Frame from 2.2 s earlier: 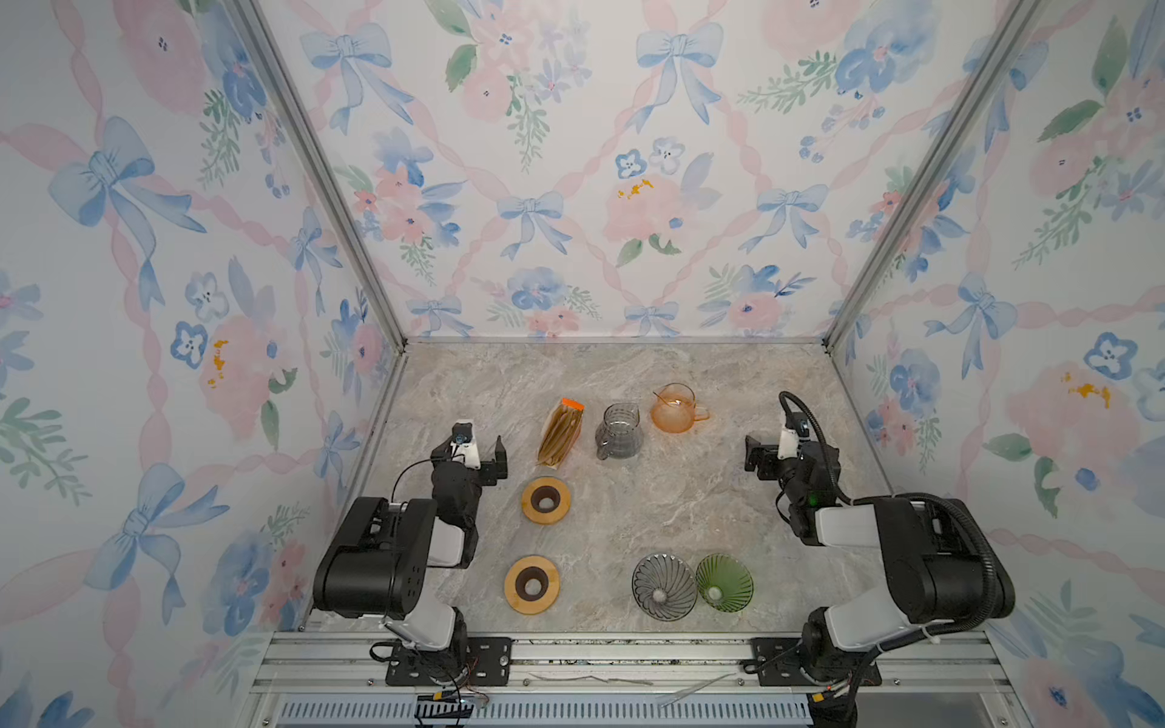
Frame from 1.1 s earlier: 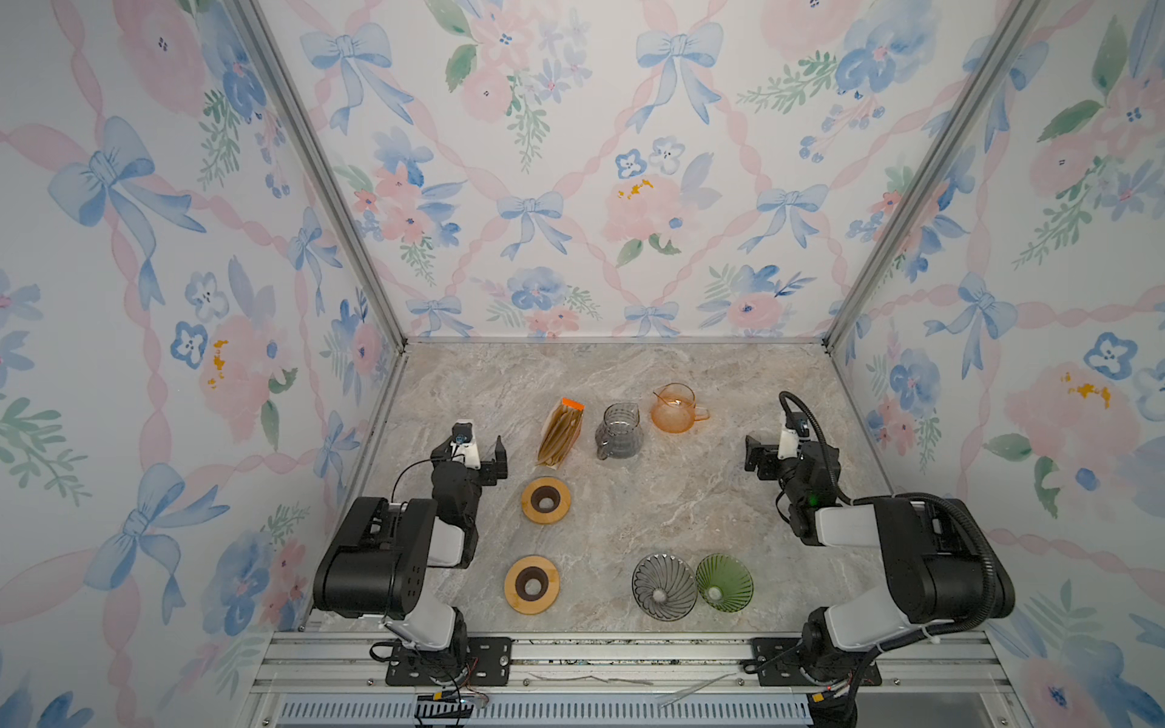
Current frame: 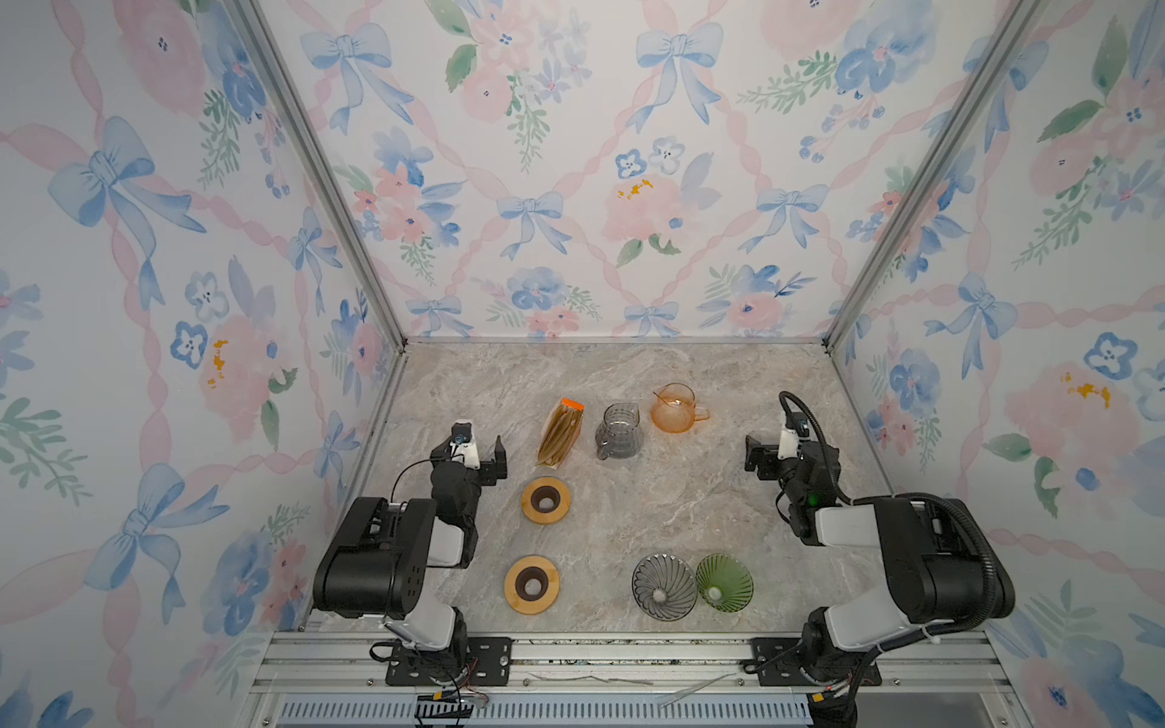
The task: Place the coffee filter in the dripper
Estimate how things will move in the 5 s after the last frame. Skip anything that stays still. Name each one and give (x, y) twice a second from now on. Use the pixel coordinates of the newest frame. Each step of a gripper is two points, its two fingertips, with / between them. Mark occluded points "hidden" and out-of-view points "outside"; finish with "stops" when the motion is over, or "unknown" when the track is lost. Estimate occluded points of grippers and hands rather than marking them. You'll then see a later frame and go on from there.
robot's left gripper: (455, 438)/(500, 440) (453, 436)/(499, 436) (472, 412)/(520, 413) (532, 383)/(578, 391) (573, 374)/(612, 390) (579, 387)/(615, 404) stops
robot's right gripper: (746, 438)/(788, 438) (748, 435)/(791, 435) (760, 407)/(806, 410) (750, 401)/(792, 409) (729, 407)/(761, 413) (705, 393)/(725, 394) (693, 407)/(712, 404) (695, 408)/(712, 404) (689, 410)/(705, 406) (681, 421)/(693, 416) (683, 419)/(691, 416)

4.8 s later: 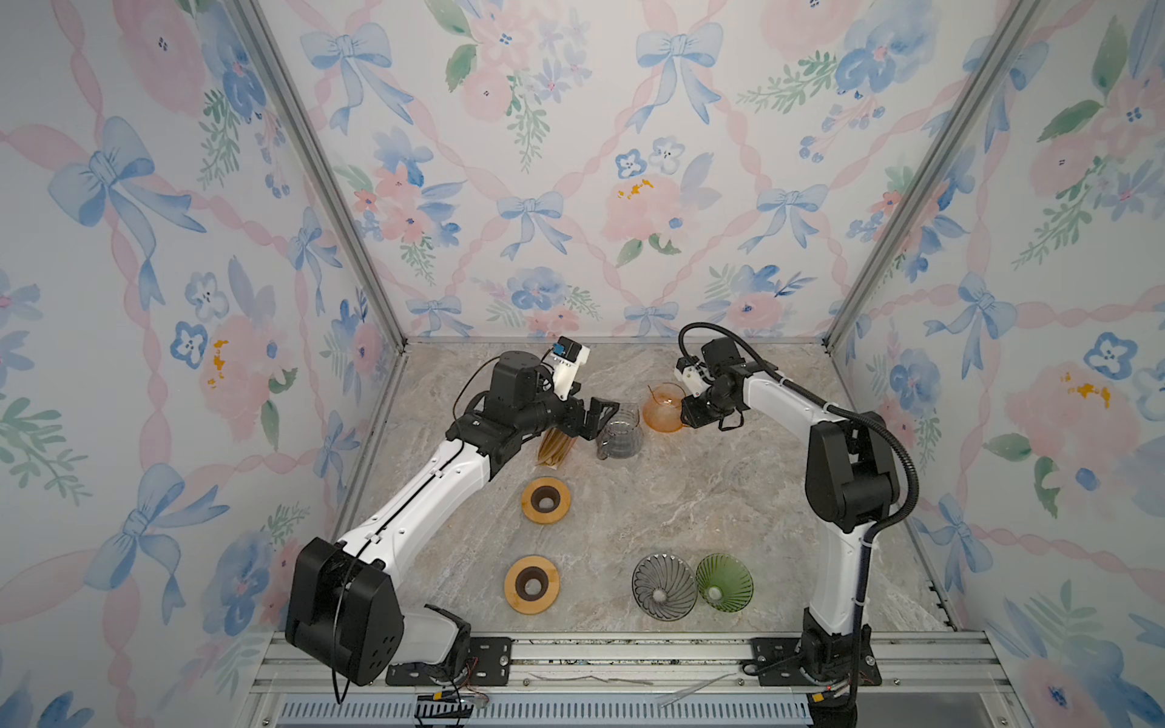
orange glass pitcher: (664, 408) (672, 404) (686, 422) (690, 455) (695, 472) (694, 473) (694, 473) (694, 473) (694, 473) (695, 473) hidden
robot's left gripper: (581, 388)/(617, 407) (581, 388)/(617, 407) (580, 387)/(617, 407) (579, 386)/(616, 405) (578, 385)/(616, 405) (578, 385)/(616, 405) (578, 385)/(616, 405) (578, 385)/(616, 405) (577, 385)/(615, 404) (545, 406)/(592, 415) (517, 467)/(564, 467)
robot's right gripper: (681, 420)/(691, 416) (685, 420)/(692, 417) (698, 436)/(704, 434) (702, 475)/(709, 473) (708, 491)/(715, 490) (706, 493)/(713, 492) (704, 495)/(713, 493) (700, 497)/(717, 494) (699, 489)/(731, 487) (692, 467)/(737, 472) (623, 476)/(655, 470)

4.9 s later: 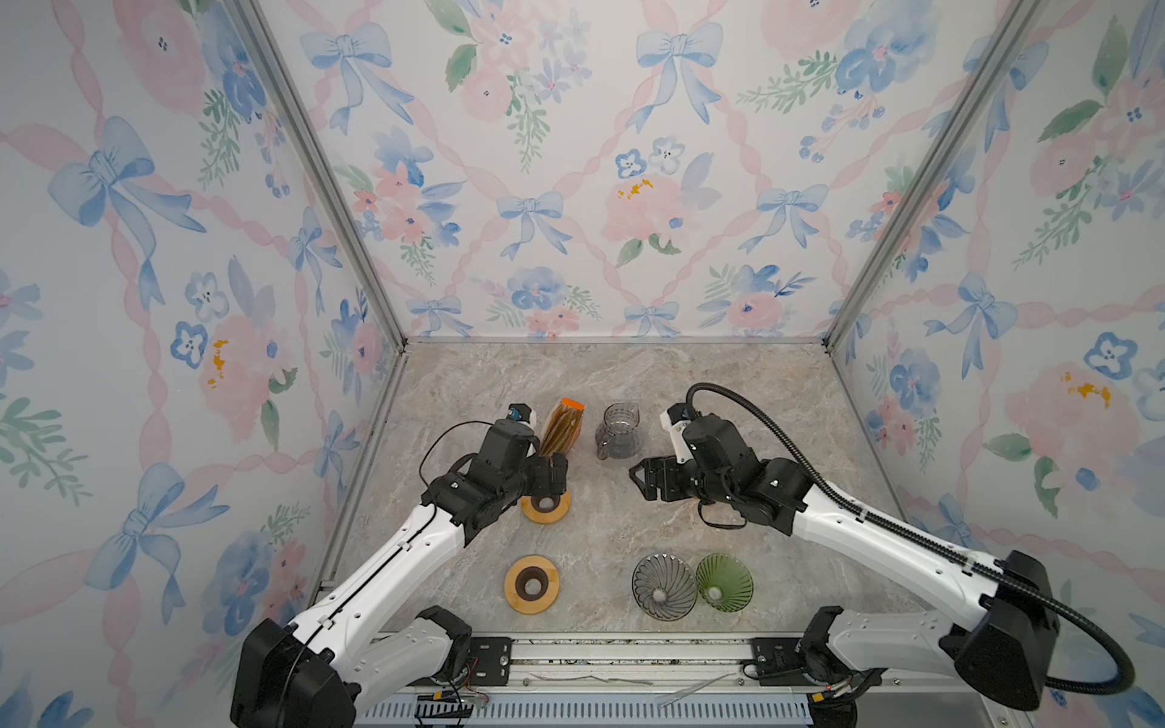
wooden dripper ring: (546, 499) (546, 499) (546, 499) (546, 499) (546, 499) (546, 499) (547, 498) (550, 497) (554, 494) (560, 480) (598, 452)
robot's left gripper: (519, 462)/(566, 463) (504, 505)/(546, 491) (506, 515)/(545, 497) (509, 511)/(543, 491) (514, 516)/(545, 497) (516, 517)/(545, 498) (525, 509)/(546, 493) (535, 503)/(547, 493) (542, 499)/(546, 496) (547, 484)/(551, 481) (584, 454)/(587, 452)
robot's right gripper: (631, 474)/(668, 468) (592, 491)/(607, 488) (573, 502)/(586, 500) (564, 499)/(576, 497) (566, 495)/(576, 494) (565, 496)/(575, 495) (567, 496)/(575, 495) (567, 496)/(574, 495) (569, 494)/(577, 494) (584, 485)/(595, 483) (627, 455)/(645, 454)

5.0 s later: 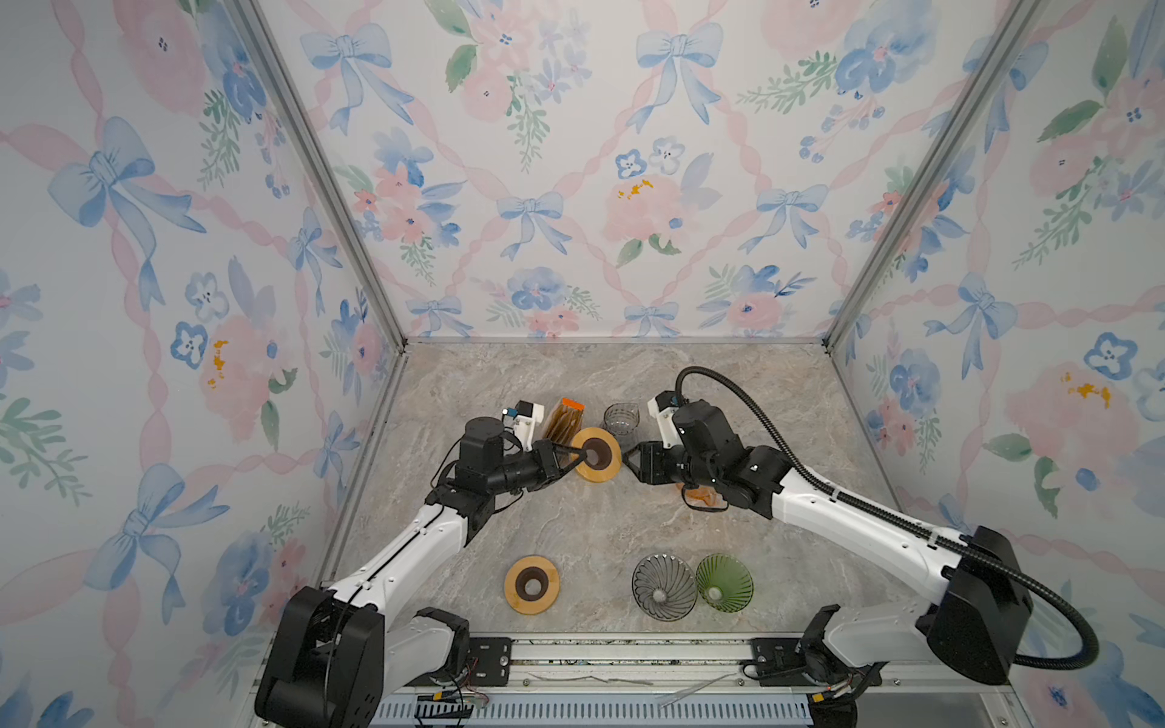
wooden dripper ring: (595, 453) (630, 432) (658, 416) (663, 415) (668, 416) (693, 421) (710, 431) (711, 445) stops
robot's left gripper: (581, 457)/(584, 455) (620, 436)/(622, 435) (643, 420)/(644, 419) (648, 420)/(649, 418) (646, 422)/(650, 414) (619, 417)/(642, 407) (615, 394)/(642, 400) (601, 402)/(629, 415) stops
robot's right gripper: (623, 457)/(642, 456) (675, 424)/(688, 432) (680, 418)/(680, 425) (682, 413)/(680, 417) (683, 416)/(683, 419) (713, 416)/(713, 419) (729, 428)/(730, 431) (725, 447)/(726, 451) stops

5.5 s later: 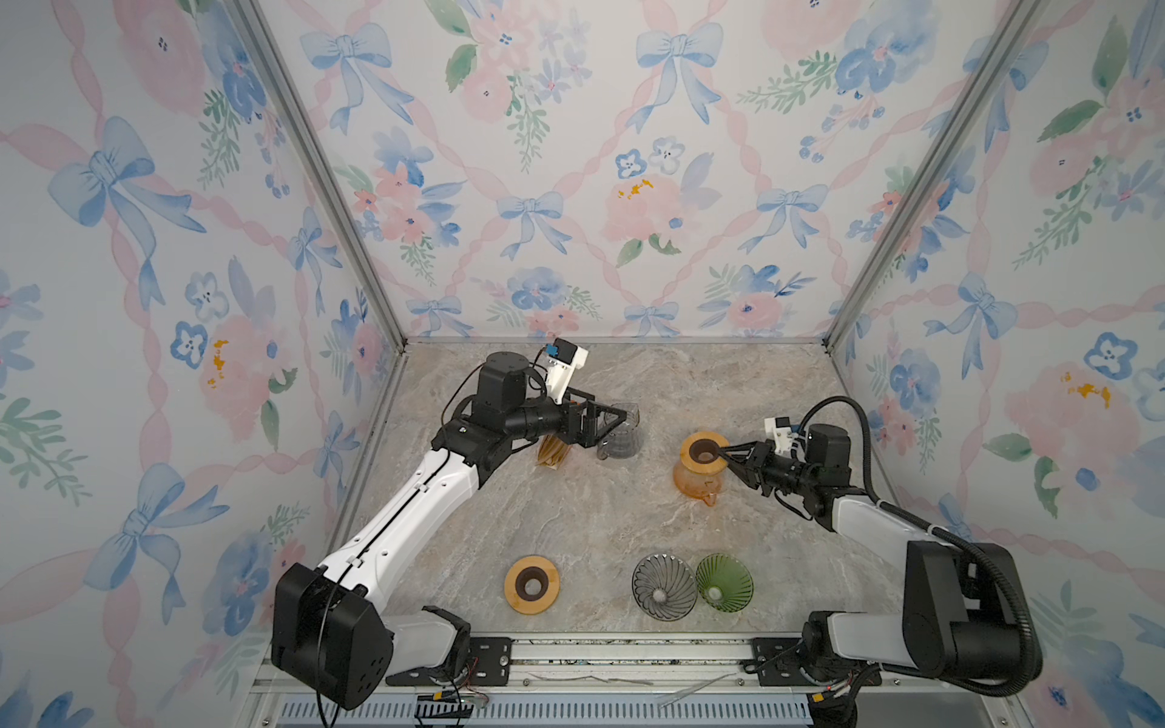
robot's left gripper: (594, 400)/(624, 416) (594, 399)/(624, 415) (594, 399)/(624, 415) (594, 399)/(624, 415) (595, 400)/(625, 416) (612, 410)/(641, 430) (647, 426)/(674, 454) (646, 433)/(672, 463) stops
robot's right gripper: (719, 451)/(721, 457) (720, 455)/(723, 462) (721, 459)/(725, 466) (723, 461)/(727, 468) (727, 462)/(731, 469) (726, 481)/(740, 487) (733, 541)/(759, 548) (733, 572)/(760, 581) (729, 579)/(749, 587) (726, 581)/(742, 587) (729, 578)/(739, 582)

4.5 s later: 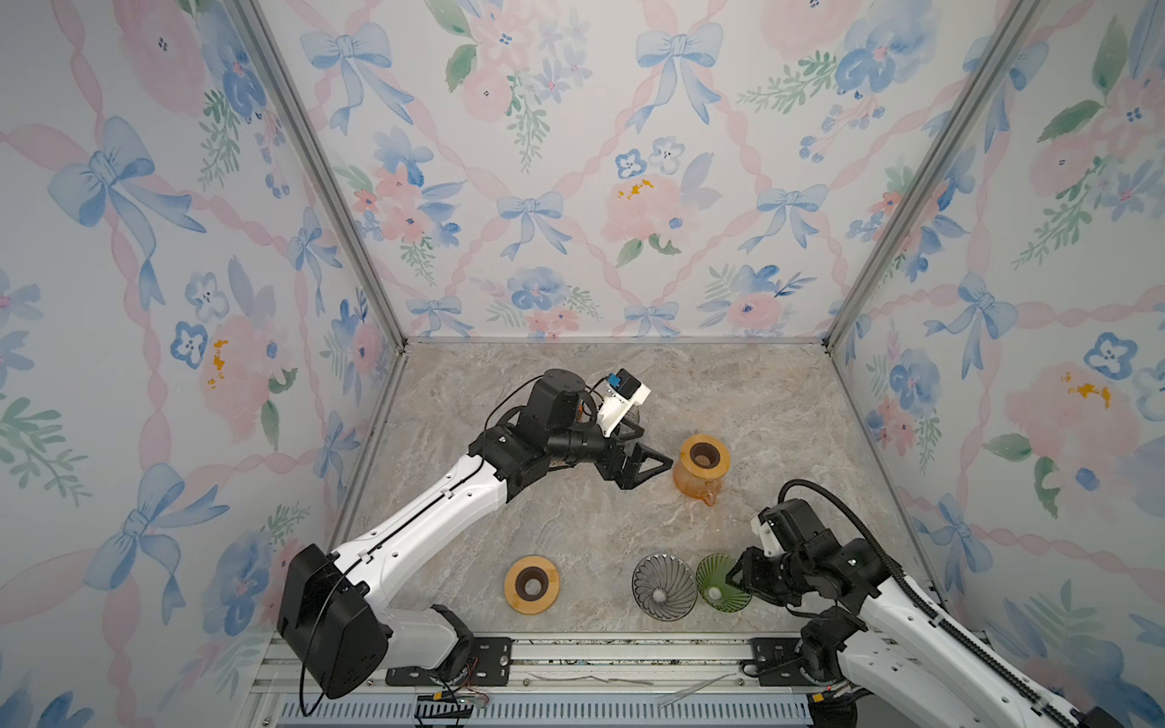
green ribbed glass dripper: (725, 582) (725, 579) (723, 570) (728, 547) (738, 505) (731, 453) (718, 431) (712, 431) stops
robot's left gripper: (644, 434)/(670, 464) (644, 433)/(670, 464) (643, 433)/(670, 464) (643, 433)/(670, 463) (640, 429)/(668, 459) (631, 422)/(663, 453) (623, 417)/(657, 446) stops
robot's right gripper: (726, 581)/(742, 587) (729, 578)/(739, 583) (733, 575)/(738, 577) (740, 564)/(743, 566) (752, 514)/(755, 516) (744, 461)/(747, 463) (732, 439)/(734, 440) (727, 439)/(730, 441) stops

